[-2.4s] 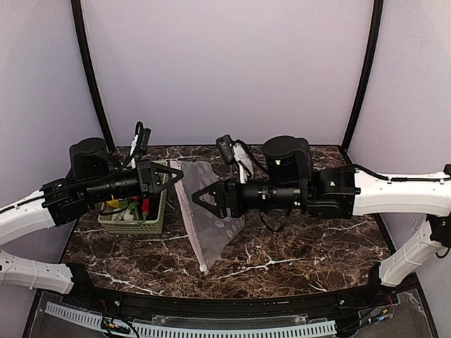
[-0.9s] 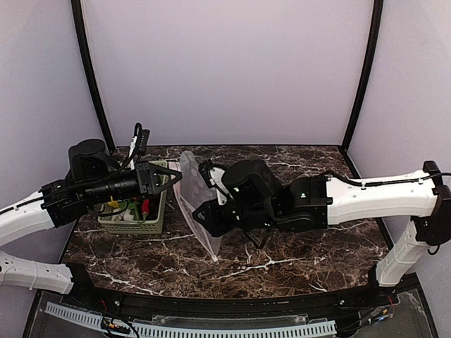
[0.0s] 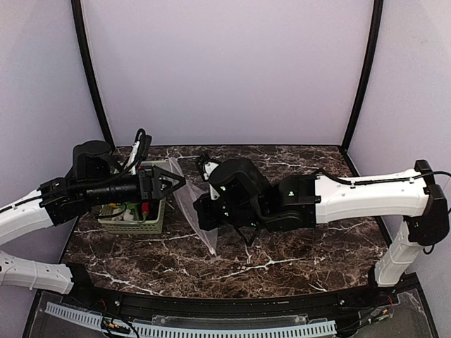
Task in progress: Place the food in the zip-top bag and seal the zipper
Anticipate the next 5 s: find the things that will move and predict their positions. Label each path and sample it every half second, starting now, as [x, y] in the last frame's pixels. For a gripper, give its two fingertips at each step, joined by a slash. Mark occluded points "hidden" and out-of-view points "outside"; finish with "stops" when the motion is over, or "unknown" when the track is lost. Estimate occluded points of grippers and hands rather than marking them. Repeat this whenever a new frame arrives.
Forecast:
clear zip-top bag: [200, 204] [199, 198] [199, 197] [197, 198] [194, 192] [195, 180] [196, 179] [192, 184] stops
left gripper: [186, 182]/[184, 180] [186, 193]/[183, 191] [186, 199]/[184, 197] [182, 201]/[181, 199] [174, 194]/[172, 193] [171, 177]/[170, 176] [177, 175]/[175, 174] [182, 184]/[180, 182] [183, 183]/[182, 181] [181, 182]/[180, 180] [178, 181]/[176, 179]
right gripper: [194, 207]/[197, 203] [193, 198]/[195, 196] [192, 197]/[193, 195] [195, 199]/[196, 197] [206, 195]/[207, 193] [222, 186]/[224, 184] [221, 186]/[222, 184] [207, 190]/[208, 188] [193, 187]/[197, 185] [197, 186]/[200, 182] [207, 185]/[208, 179]

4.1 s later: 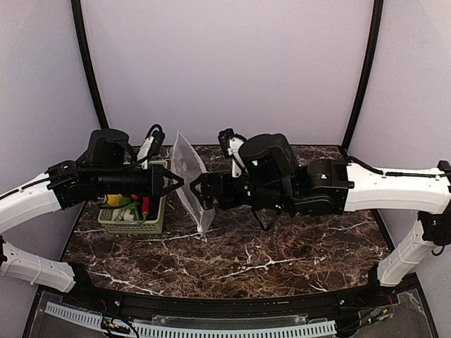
clear zip-top bag: [193, 183] [194, 185] [195, 186] [196, 188] [203, 184] [204, 190] [201, 189] [200, 189] [201, 191] [211, 192] [231, 197]
left gripper: [184, 182]/[183, 181] [180, 181]/[179, 180] [177, 181]/[176, 179] [173, 180]/[172, 178] [179, 184]/[178, 182] [181, 186]/[180, 185] [182, 186]/[181, 184] [182, 186]/[180, 184] [183, 188]/[181, 187] [189, 197]/[188, 196] [200, 203]/[199, 202]
right gripper: [190, 187]/[194, 184] [200, 186]/[202, 181] [210, 185]/[210, 179] [220, 184]/[218, 176] [225, 180]/[224, 172] [220, 174]/[224, 172] [213, 184]/[215, 181] [215, 186]/[217, 184] [214, 187]/[216, 185] [219, 183]/[220, 181] [234, 182]/[235, 180]

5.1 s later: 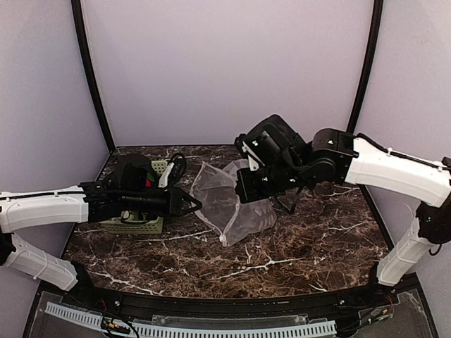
clear zip-top bag: [231, 202] [236, 206] [239, 209] [239, 208] [239, 207] [241, 206] [240, 207] [239, 206] [238, 206] [235, 205] [227, 202]
yellow lemon: hidden hidden [116, 196] [116, 196] [116, 196] [116, 196] [117, 196] [118, 196] [117, 193] [118, 178] [152, 175]
left gripper: [202, 206]/[201, 204] [181, 205]/[177, 201] [158, 196]/[156, 191] [132, 181]/[135, 175] [114, 182]/[121, 176] [115, 191]/[124, 185] [119, 194]/[126, 189] [124, 193]/[125, 188] [123, 191]/[124, 186] [123, 177]/[123, 173] [154, 175]/[152, 171]
right gripper: [235, 189]/[236, 187] [230, 193]/[230, 191] [226, 195]/[227, 193] [226, 194]/[227, 192] [228, 193]/[229, 191] [230, 193]/[230, 191] [229, 194]/[230, 192] [227, 194]/[228, 192] [226, 195]/[227, 193] [223, 195]/[224, 192] [217, 192]/[218, 189]

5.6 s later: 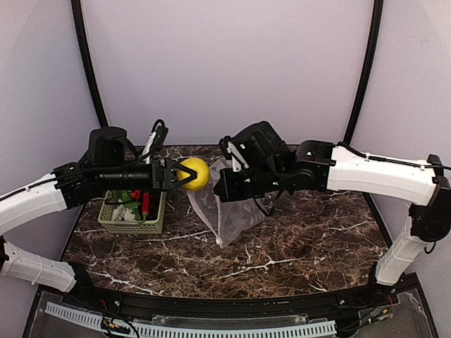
yellow lemon: [193, 174] [194, 181] [201, 194] [246, 215] [251, 213] stops
left gripper: [197, 175]/[193, 171] [199, 182]/[195, 177] [208, 196]/[203, 190] [209, 195]/[203, 187] [189, 179]/[184, 175] [165, 184]/[164, 178] [144, 186]/[146, 180] [125, 186]/[131, 180] [122, 184]/[131, 177] [125, 184]/[135, 176] [126, 184]/[136, 177]

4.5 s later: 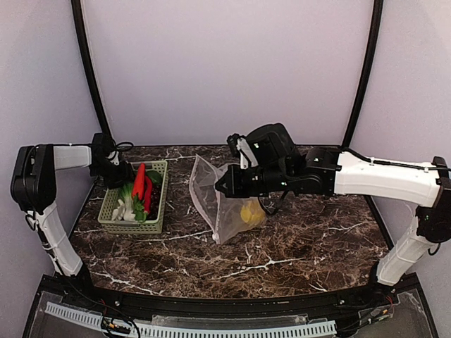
clear zip-top bag: [225, 201] [226, 202] [225, 201] [225, 201] [224, 201] [221, 200] [219, 195] [218, 191] [221, 194] [222, 198] [227, 207]
yellow lemon: [252, 213] [254, 213] [252, 213] [252, 213] [252, 213] [250, 212] [245, 212] [242, 211] [245, 210] [250, 209] [253, 214]
green and white bok choy: [125, 196] [122, 195] [122, 195] [120, 192] [116, 184] [111, 165] [140, 172] [165, 182] [174, 197] [183, 210] [184, 217]
orange carrot with green leaves: [138, 188] [138, 187] [136, 189] [133, 193] [131, 194] [129, 198] stops
left gripper: [125, 184]/[135, 176] [126, 184]/[136, 177] [126, 184]/[133, 178] [123, 179]/[127, 175] [115, 168]/[119, 164] [111, 149]/[112, 145] [143, 151]/[142, 148] [172, 157]/[169, 154] [183, 174]/[180, 171] [195, 190]/[192, 187] [197, 196]/[195, 192]
right gripper: [214, 187]/[216, 185] [211, 190]/[212, 188] [209, 187]/[210, 186] [208, 188]/[209, 186] [206, 188]/[208, 186] [204, 185]/[206, 184] [206, 177]/[207, 176] [207, 171]/[209, 170] [209, 174]/[210, 173] [207, 179]/[208, 178] [203, 192]/[204, 190]

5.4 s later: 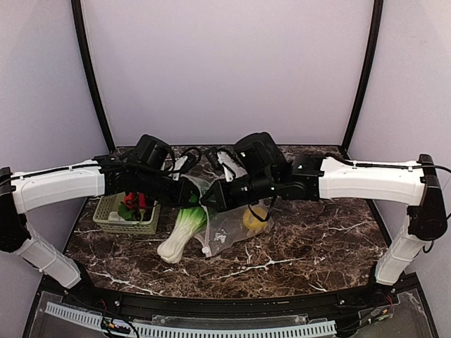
clear zip-top bag: [231, 215] [232, 223] [232, 230] [233, 232] [233, 232] [233, 232] [233, 232] [233, 232] [232, 231] [236, 226] [240, 228]
yellow lemon: [256, 218] hidden hidden hidden hidden hidden hidden hidden hidden [252, 236] [250, 245]
green and white bok choy: [185, 223] [185, 235] [185, 247] [185, 249] [186, 249] [186, 249] [186, 249] [186, 249] [185, 247] [189, 237] [194, 239]
left gripper: [199, 201]/[198, 196] [199, 214]/[197, 210] [198, 228]/[196, 223] [188, 246]/[189, 239] [170, 269]/[176, 261] [167, 279]/[174, 272] [168, 283]/[175, 276] [170, 283]/[175, 277] [172, 279]/[174, 273] [177, 270]/[179, 265] [181, 270]/[183, 264]
right gripper: [199, 202]/[201, 201] [202, 215]/[203, 213] [205, 227]/[206, 226] [205, 229]/[206, 228] [205, 229]/[206, 228] [205, 229]/[206, 228] [205, 229]/[206, 228] [204, 229]/[205, 228] [202, 231]/[204, 229] [194, 234]/[196, 232] [192, 238]/[193, 236]

